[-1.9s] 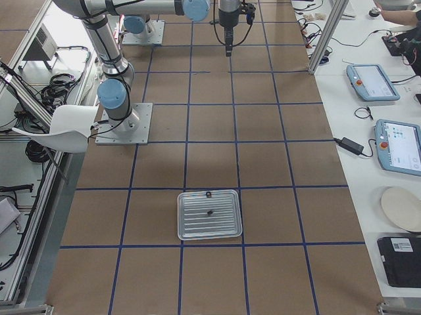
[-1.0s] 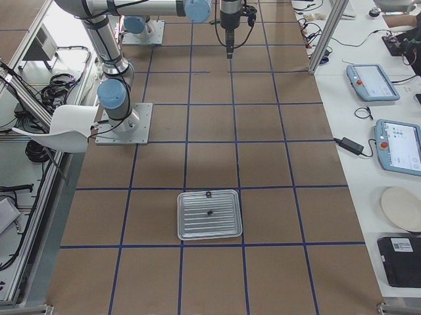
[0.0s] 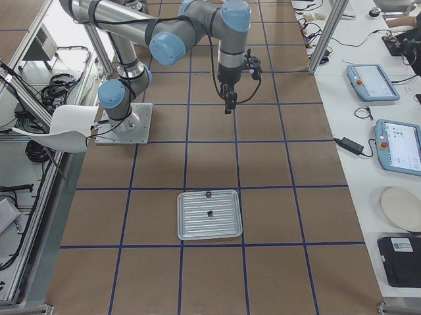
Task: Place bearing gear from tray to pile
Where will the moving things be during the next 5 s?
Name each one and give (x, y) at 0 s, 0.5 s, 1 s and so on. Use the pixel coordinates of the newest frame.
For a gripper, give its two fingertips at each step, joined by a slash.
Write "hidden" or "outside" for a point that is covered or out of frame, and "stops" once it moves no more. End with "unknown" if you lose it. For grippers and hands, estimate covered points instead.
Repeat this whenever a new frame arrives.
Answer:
small black bearing gear: (210, 213) hidden hidden hidden hidden hidden hidden (227, 93) (229, 68) stops
robot's right gripper: (224, 97)/(228, 114) (213, 164)/(222, 184) (209, 205)/(218, 224) (206, 206)/(214, 223) (208, 211)/(211, 219) (211, 207)/(212, 210) (220, 146)/(221, 149) (226, 88)/(226, 90) (232, 64)/(232, 65) (230, 64)/(230, 66) (234, 59)/(233, 67)

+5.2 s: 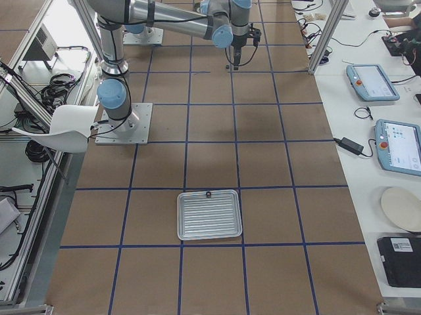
small black bearing gear: (228, 67) hidden hidden (228, 67) (229, 66) (230, 66) (231, 65) (234, 36) hidden hidden hidden
small black bearing gear: (209, 194) (209, 194) (209, 194) (209, 194) hidden hidden hidden hidden hidden (224, 92) (226, 82)
robot's left gripper: outside (221, 7)/(222, 16) (226, 39)/(228, 48) (224, 55)/(226, 64) (225, 61)/(227, 71) (226, 64)/(227, 70) (229, 64)/(229, 66) (234, 35)/(235, 37) (225, 10)/(224, 12) (215, 6)/(215, 8) outside/(220, 5)
robot's right gripper: (237, 58)/(236, 70) (233, 85)/(236, 100) (213, 134)/(222, 152) (201, 178)/(217, 191) (202, 191)/(222, 194) (203, 194)/(222, 195) (206, 194)/(219, 195) (210, 194)/(215, 194) (211, 165)/(216, 167) (220, 108)/(224, 111) (225, 74)/(227, 77)

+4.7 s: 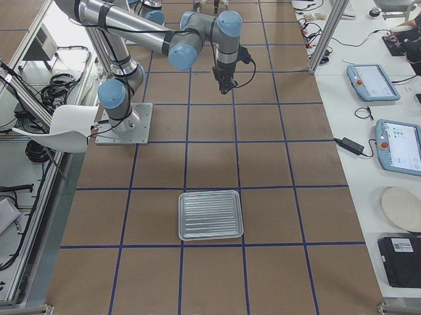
small black bearing gear: (224, 92) (227, 78) (231, 65) (248, 67) (254, 68) (255, 68) (256, 68) (256, 68) (256, 68) (256, 64) (256, 46)
robot's left gripper: (215, 6)/(215, 9) outside/(222, 3) outside/(225, 3) (229, 1)/(227, 8) (235, 15)/(235, 23) (249, 29)/(251, 37) (254, 50)/(255, 59) (253, 60)/(254, 69) (254, 63)/(254, 70) (255, 66)/(255, 67) (255, 47)/(255, 48)
robot's right gripper: (222, 93)/(225, 96) (228, 68)/(229, 71) (229, 62)/(229, 66) (232, 58)/(233, 68) (229, 56)/(231, 68) (221, 45)/(222, 58) (234, 36)/(234, 48) (242, 43)/(243, 55) (246, 44)/(247, 57) (239, 43)/(239, 56) (238, 44)/(238, 56)

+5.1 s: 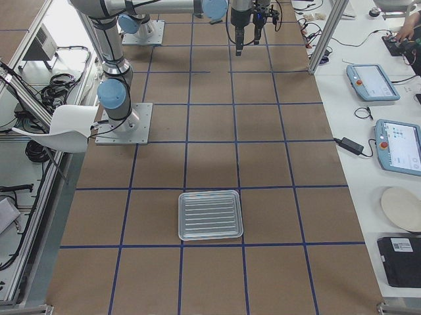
robot's left gripper: (255, 42)/(255, 43) (240, 11)/(240, 12) (221, 7)/(221, 8) (212, 13)/(212, 15) (216, 6)/(215, 12) outside/(227, 8) (229, 3)/(231, 13) outside/(227, 9) outside/(223, 3) outside/(223, 0) outside

